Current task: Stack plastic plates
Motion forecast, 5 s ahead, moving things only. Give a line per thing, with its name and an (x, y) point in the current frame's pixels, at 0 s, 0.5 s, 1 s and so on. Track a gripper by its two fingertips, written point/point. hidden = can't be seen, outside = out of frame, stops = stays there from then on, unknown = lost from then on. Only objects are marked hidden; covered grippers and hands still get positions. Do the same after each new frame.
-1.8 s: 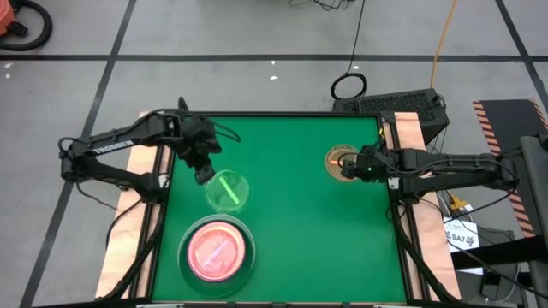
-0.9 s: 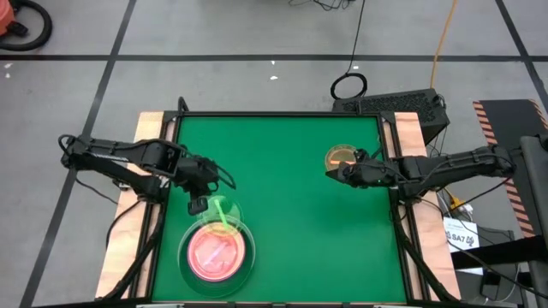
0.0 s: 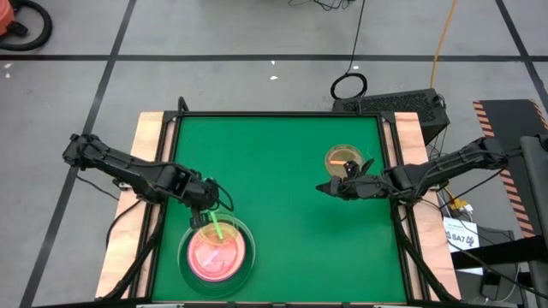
translucent green plate: (217, 226) (216, 231) (217, 241) (217, 250) stops
translucent orange plate: (344, 163) (344, 163) (344, 163) (344, 163) (344, 163) (344, 163) (344, 163) (343, 163) (335, 164) (324, 164) (309, 163)
robot's left gripper: (208, 207)/(208, 207) (208, 210)/(208, 210) (210, 223)/(210, 223) (208, 226)/(209, 231) (221, 216)/(223, 223) (226, 206)/(228, 212) stops
robot's right gripper: (316, 188)/(323, 190) (317, 187)/(324, 189) (317, 187)/(324, 189) (319, 187)/(326, 190) (336, 182)/(346, 188) (352, 176)/(364, 182) (350, 174)/(360, 182) (352, 169)/(358, 175) (353, 172)/(354, 173) (341, 170)/(341, 170) (327, 169)/(327, 169)

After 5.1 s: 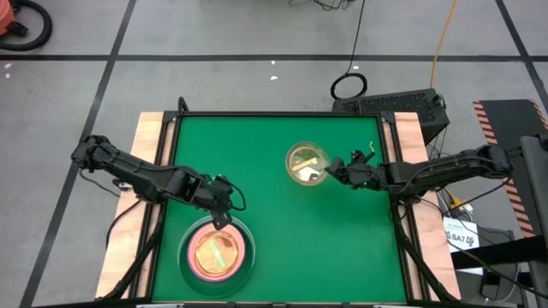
translucent orange plate: (307, 163) (302, 173) (287, 192) (273, 203) (271, 207) (271, 208) (271, 210) (268, 219) (223, 242) (222, 245) (220, 248)
robot's left gripper: (226, 203)/(229, 208) (235, 191)/(239, 197) (237, 192)/(242, 195) (241, 196)/(246, 198) (248, 197)/(259, 201) (254, 199)/(262, 201) (258, 199)/(259, 200) (255, 207)/(256, 208) (220, 227)/(221, 229) (218, 232)/(218, 234) (218, 242)/(217, 244)
robot's right gripper: (325, 169)/(325, 169) (322, 175)/(322, 175) (310, 189)/(310, 189) (294, 199)/(294, 199) (293, 200)/(293, 200) (293, 201)/(293, 201) (293, 202)/(293, 202) (293, 213)/(300, 211) (306, 226)/(314, 219) stops

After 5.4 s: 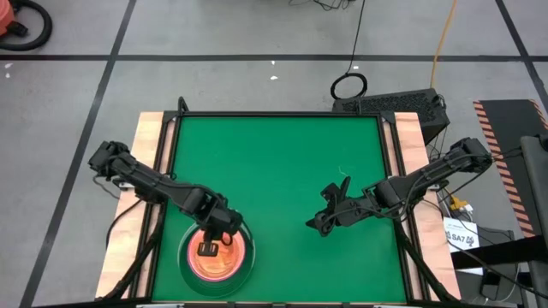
robot's left gripper: (221, 236)/(220, 238) (222, 235)/(220, 243) (223, 230)/(222, 242) (244, 215)/(244, 228) (258, 189)/(259, 193) (266, 178)/(266, 182) (277, 165)/(278, 169) (283, 170)/(283, 174) (270, 174)/(270, 177) (241, 173)/(241, 176) (232, 179)/(232, 182)
robot's right gripper: (306, 223)/(315, 216) (307, 223)/(316, 216) (308, 222)/(317, 215) (308, 223)/(316, 212) (311, 221)/(312, 210) (321, 201)/(321, 200) (337, 187)/(337, 187) (350, 180)/(350, 179) (350, 182)/(350, 182) (343, 189)/(343, 189) (342, 197)/(342, 197)

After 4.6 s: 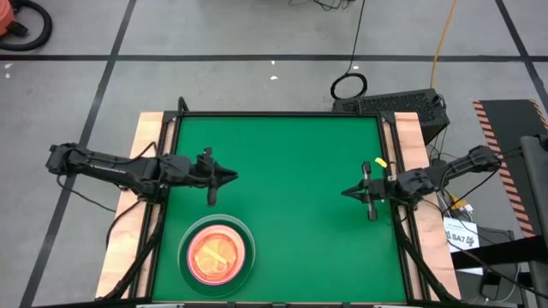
robot's left gripper: (239, 174)/(239, 177) (231, 180)/(231, 183) (222, 181)/(223, 184) (218, 180)/(218, 183) (214, 177)/(214, 180) (214, 178)/(214, 181) (214, 179)/(214, 183) (215, 178)/(215, 181) stops
robot's right gripper: (343, 192)/(343, 192) (342, 197)/(342, 197) (341, 198)/(341, 198) (346, 198)/(346, 198) (347, 203)/(347, 203) (345, 196)/(345, 196) (344, 191)/(344, 191) stops

